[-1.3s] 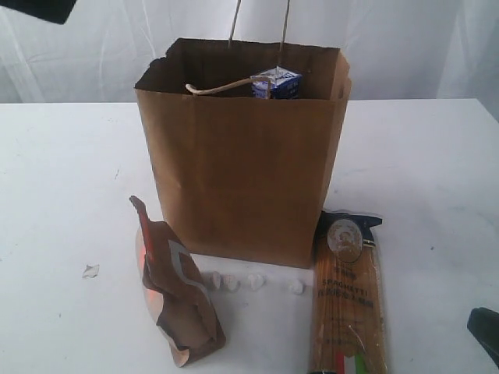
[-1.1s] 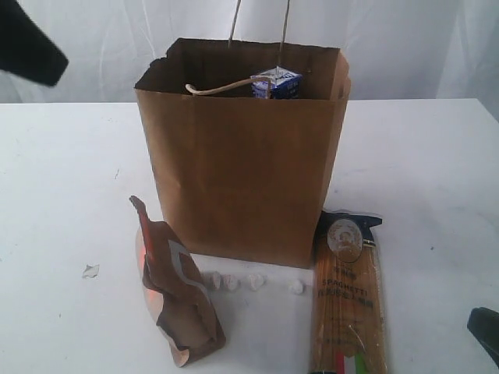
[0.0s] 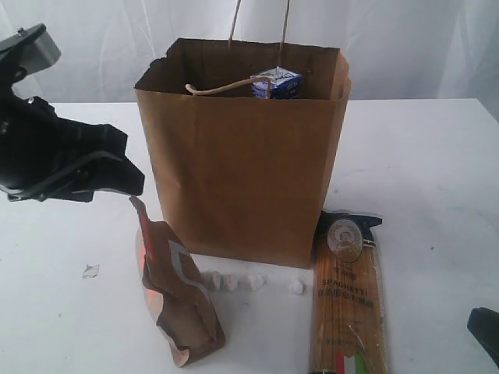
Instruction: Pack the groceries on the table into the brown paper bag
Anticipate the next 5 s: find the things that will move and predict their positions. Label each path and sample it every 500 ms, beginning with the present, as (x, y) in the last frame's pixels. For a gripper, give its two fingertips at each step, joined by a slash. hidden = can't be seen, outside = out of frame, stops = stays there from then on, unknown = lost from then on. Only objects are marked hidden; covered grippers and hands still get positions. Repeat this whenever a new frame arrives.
brown pouch with red label: (176, 287) (162, 290) (148, 293) (134, 296) (69, 148) (100, 69) (142, 5) (176, 21) (177, 49) (189, 73) (198, 84)
robot's left gripper: (110, 135)/(161, 117) (154, 170)/(206, 164) (154, 200)/(202, 197) (158, 207)/(166, 208) (35, 26)/(45, 28) outside outside outside outside outside outside

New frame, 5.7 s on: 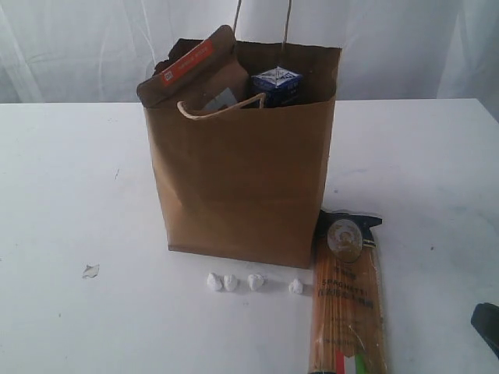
robot's right gripper: (479, 315)/(479, 315) (479, 315)/(479, 315) (479, 315)/(479, 315) (479, 315)/(479, 315) (479, 315)/(479, 315) (479, 315)/(479, 315) outside outside outside (359, 278)/(424, 267) (321, 300)/(403, 302)

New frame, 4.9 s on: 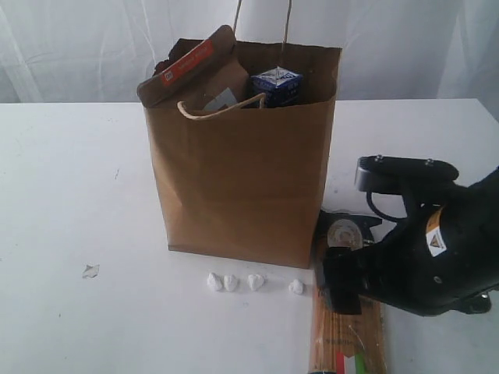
spaghetti packet: (348, 296) (348, 296) (348, 296) (355, 299) (371, 309) (380, 320) (378, 322) (377, 324) (380, 324) (386, 311) (399, 266)
robot's right gripper: (329, 300)/(414, 301) (308, 327)/(385, 327) (307, 339)/(381, 340) (346, 364)/(389, 363) outside outside (354, 353)/(416, 351) (348, 261)/(410, 261) (336, 273)/(393, 271) (343, 270)/(378, 270) (364, 184)/(398, 184)

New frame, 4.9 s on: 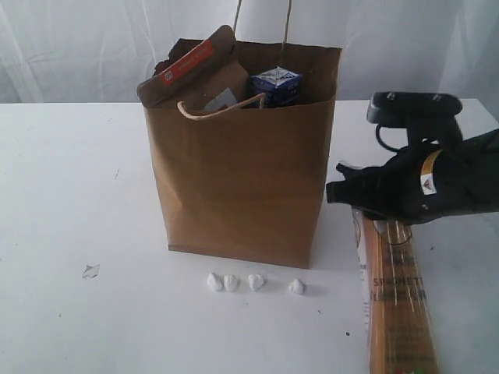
spaghetti packet: (395, 284) (418, 191) (410, 108) (382, 31) (350, 16) (318, 16) (298, 27) (288, 56) (289, 96) (288, 123) (283, 132)
robot's right gripper: (356, 199)/(389, 198) (406, 114)/(445, 112) outside outside outside outside outside outside (252, 2)/outside (261, 45)/(288, 35) (268, 71)/(295, 61)

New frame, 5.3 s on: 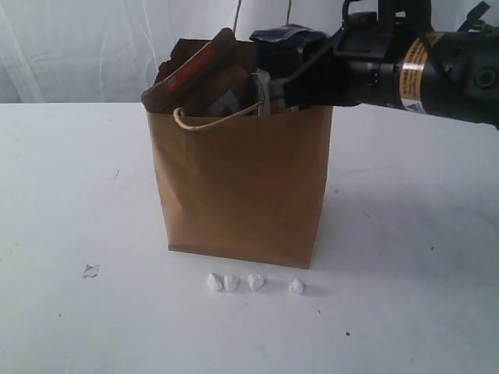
spaghetti packet: (282, 132) (253, 152) stops
robot's right gripper: (268, 59)/(299, 49) (259, 32)/(312, 19) outside (407, 144)/(466, 131) (336, 252)/(379, 229) (319, 274)/(364, 262) (311, 294)/(353, 283) (283, 297)/(319, 287) (292, 290)/(299, 289) (305, 271)/(311, 270) (316, 139)/(322, 138)

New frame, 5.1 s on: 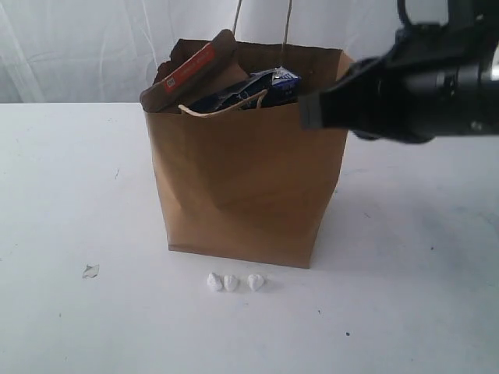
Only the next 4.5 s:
robot's right gripper: (319, 102)/(326, 101) (311, 35)/(317, 34) (327, 63)/(333, 62) (317, 66)/(325, 64) (301, 64)/(331, 56) outside (382, 75)/(423, 61) (334, 284)/(355, 243) (268, 316)/(283, 272) (246, 336)/(256, 294)

